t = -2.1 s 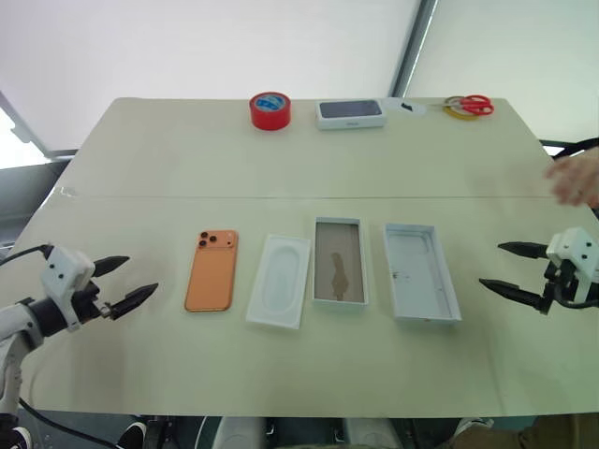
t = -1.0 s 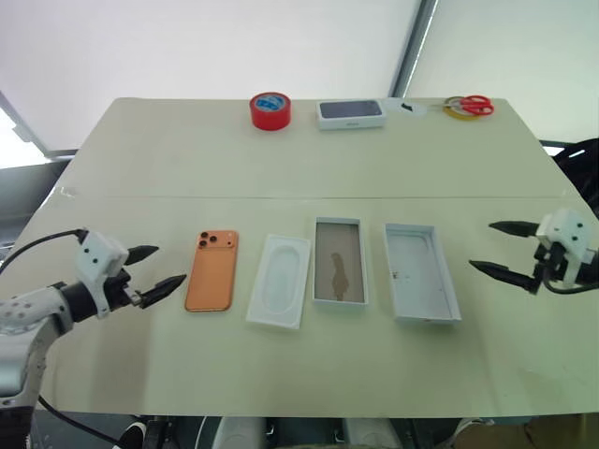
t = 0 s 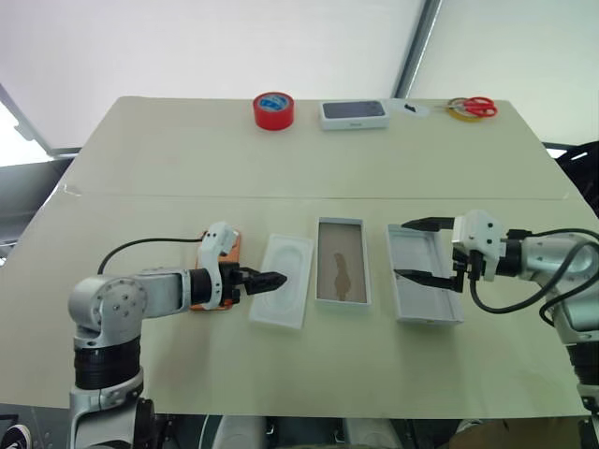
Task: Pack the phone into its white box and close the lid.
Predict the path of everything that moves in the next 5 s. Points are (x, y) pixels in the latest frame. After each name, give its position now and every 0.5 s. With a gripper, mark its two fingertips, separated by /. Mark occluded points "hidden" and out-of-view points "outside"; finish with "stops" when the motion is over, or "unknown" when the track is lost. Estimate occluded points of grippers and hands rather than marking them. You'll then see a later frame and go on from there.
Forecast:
white insert tray: (280, 281) (281, 279) (282, 272) (278, 247) (284, 224) (297, 230) (310, 235) (317, 239) (318, 239) (317, 242) (317, 244)
white box base with brown interior: (341, 263) (343, 263) (345, 263) (341, 260) (319, 244) stops
left gripper: (282, 276)/(287, 279) (273, 273)/(277, 274) (263, 266)/(267, 265) (259, 245)/(262, 243) (262, 224)/(265, 222) (279, 224)/(282, 222) (296, 224)/(299, 222) (289, 219)/(296, 220) (228, 208)/(249, 222) (211, 213)/(233, 228) (211, 214)/(232, 228)
right gripper: (402, 225)/(393, 270) (395, 230)/(387, 276) (378, 244)/(373, 290) (332, 282)/(333, 316) (307, 280)/(305, 285) (330, 257)/(325, 270) (353, 234)/(345, 255) (352, 219)/(343, 240) (312, 228)/(311, 231) (308, 247)/(308, 250) (302, 235)/(302, 237)

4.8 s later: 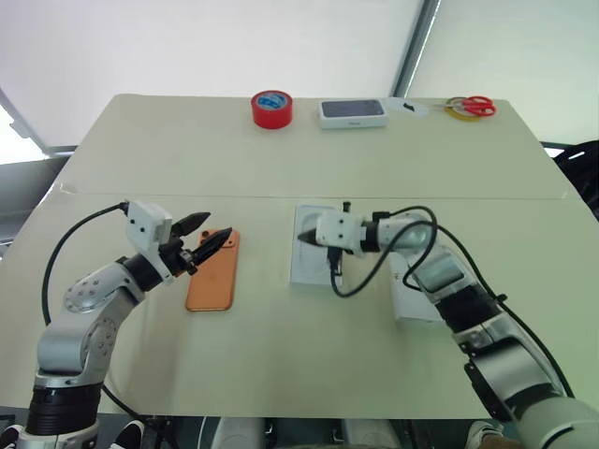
orange phone: (212, 270) (212, 270) (207, 272) (205, 273) (208, 273) (216, 271) (225, 269) (228, 265) (228, 262) stops
left gripper: (211, 212)/(232, 227) (212, 216)/(233, 229) (180, 224)/(201, 231) (166, 254)/(178, 255) (179, 271)/(185, 269) (193, 269)/(200, 266) (206, 266)/(213, 263) (212, 256)/(220, 254) (215, 250)/(222, 249) (217, 245)/(224, 244) (221, 245)/(228, 244)
right gripper: (298, 236)/(298, 239) (308, 233)/(308, 236) (291, 220)/(291, 223) (249, 238)/(249, 242) (228, 261)/(228, 264) (235, 260)/(235, 264) (242, 258)/(242, 262) (248, 254)/(248, 258) stops

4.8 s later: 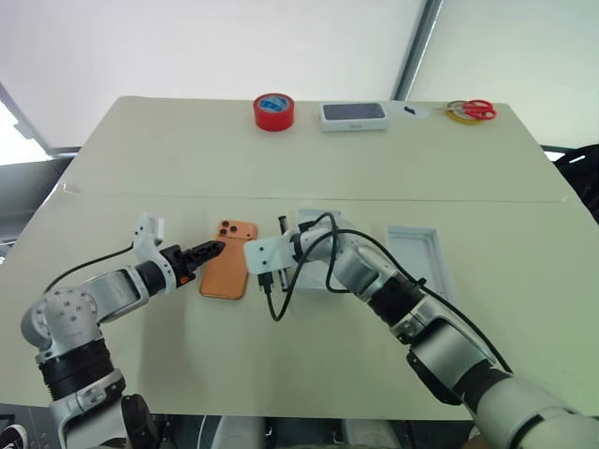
orange phone: (228, 259) (227, 260) (225, 261) (224, 263) (223, 262) (223, 254) (228, 247) (234, 240) (240, 229) (250, 214) (277, 217)
white insert tray: (319, 249) (318, 249) (317, 249) (316, 249) (316, 249) (317, 249) (318, 249) (320, 249) (314, 247) (301, 243) (302, 243)
white box base with brown interior: (319, 251) (318, 251) (317, 251) (316, 251) (316, 251) (317, 251) (318, 251) (320, 251) (314, 249) (301, 245) (302, 245)
left gripper: (219, 243)/(226, 243) (224, 247)/(231, 246) (229, 250)/(236, 249) (231, 260)/(237, 258) (229, 268)/(234, 266) (229, 260)/(232, 258) (234, 253)/(238, 251) (240, 247)/(244, 245) (246, 236)/(251, 234) (256, 222)/(261, 220) (282, 225)/(286, 223)
right gripper: (250, 254)/(250, 258) (247, 256)/(247, 260) (245, 257)/(245, 261) (243, 259)/(243, 262) (243, 259)/(243, 262) (252, 254)/(252, 258) (276, 266)/(276, 274) (300, 277)/(301, 289) (308, 282)/(308, 294) (295, 274)/(295, 286) (308, 255)/(307, 286)

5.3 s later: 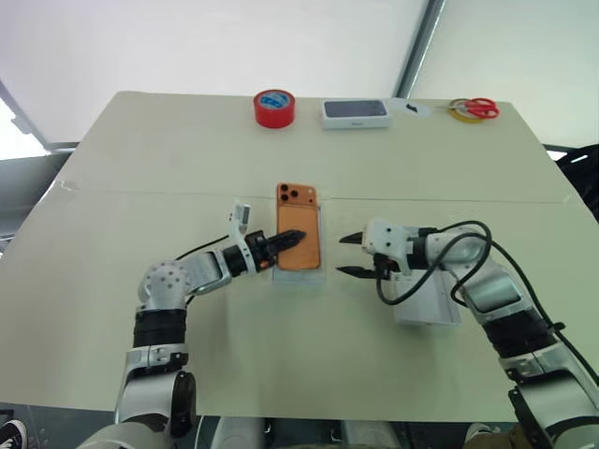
orange phone: (298, 226) (306, 240) (312, 240) (307, 241) (302, 242) (311, 250) (340, 268) (371, 282) stops
white box base with brown interior: (299, 244) (299, 244) (299, 244) (299, 244) (299, 244) (311, 252) (340, 270) (373, 284) stops
white box lid with orange phone picture: (423, 276) (423, 276) (423, 276) (423, 276) (423, 276) (425, 277) (430, 279) (448, 281) (456, 280) (471, 277) (471, 277)
left gripper: (301, 235)/(306, 233) (309, 232)/(315, 230) (307, 230)/(314, 229) (284, 227)/(290, 228) (260, 225)/(265, 228) (269, 237)/(271, 239) (311, 258)/(312, 260) (340, 275)/(341, 278) (338, 272)/(339, 275) (274, 231)/(286, 247) (256, 229)/(269, 270)
right gripper: (339, 240)/(335, 268) (338, 228)/(333, 256) (337, 228)/(333, 256) (337, 227)/(334, 247) (338, 225)/(336, 237) (349, 238)/(348, 242) (369, 265)/(369, 268) (396, 276)/(396, 279) (402, 277)/(402, 280) (419, 258)/(416, 275) (444, 267)/(434, 271)

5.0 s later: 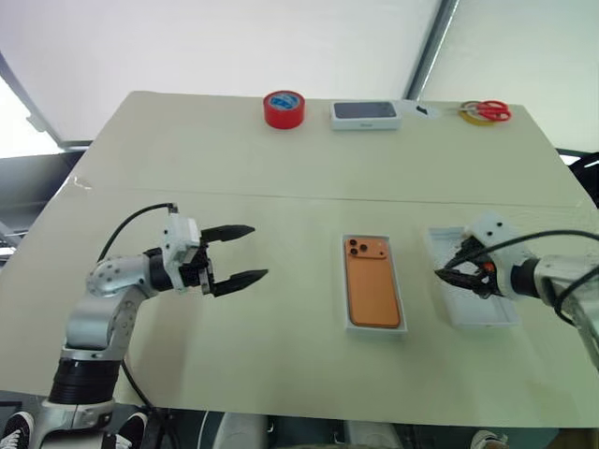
white box lid with orange phone picture: (471, 277) (468, 276) (465, 275) (434, 260) (367, 228) (331, 241) (323, 270) (344, 273) (363, 283) (371, 283) (377, 279)
left gripper: (256, 229)/(269, 270) (259, 235)/(272, 278) (263, 240)/(276, 286) (268, 239)/(278, 275) (272, 235)/(277, 248) (285, 241)/(287, 244) (303, 257)/(304, 260) (332, 256)/(333, 258) (322, 270)/(324, 273) (333, 272)/(334, 275) (342, 261)/(343, 264)
right gripper: (444, 267)/(434, 271) (438, 269)/(432, 273) (432, 272)/(429, 275) (405, 258)/(403, 260) (354, 226)/(352, 228) (324, 234)/(322, 236) (316, 260)/(314, 261) (349, 250)/(346, 252) (391, 245)/(389, 247) (399, 250)/(399, 253) (402, 251)/(401, 254)

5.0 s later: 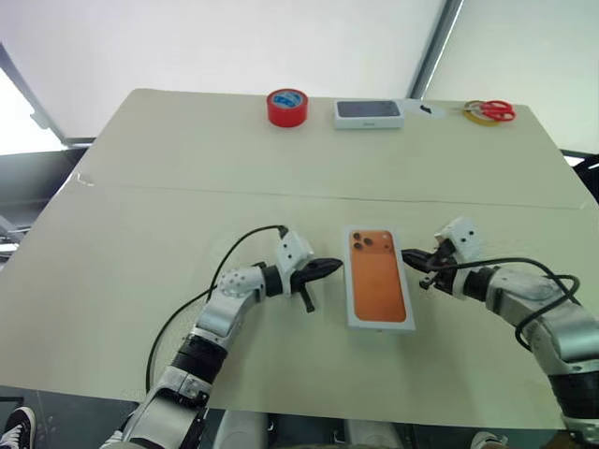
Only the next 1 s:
left gripper: (342, 261)/(343, 264) (335, 240)/(337, 242) (358, 251)/(359, 258)
right gripper: (402, 251)/(401, 254) (410, 237)/(409, 239) (383, 272)/(381, 277)

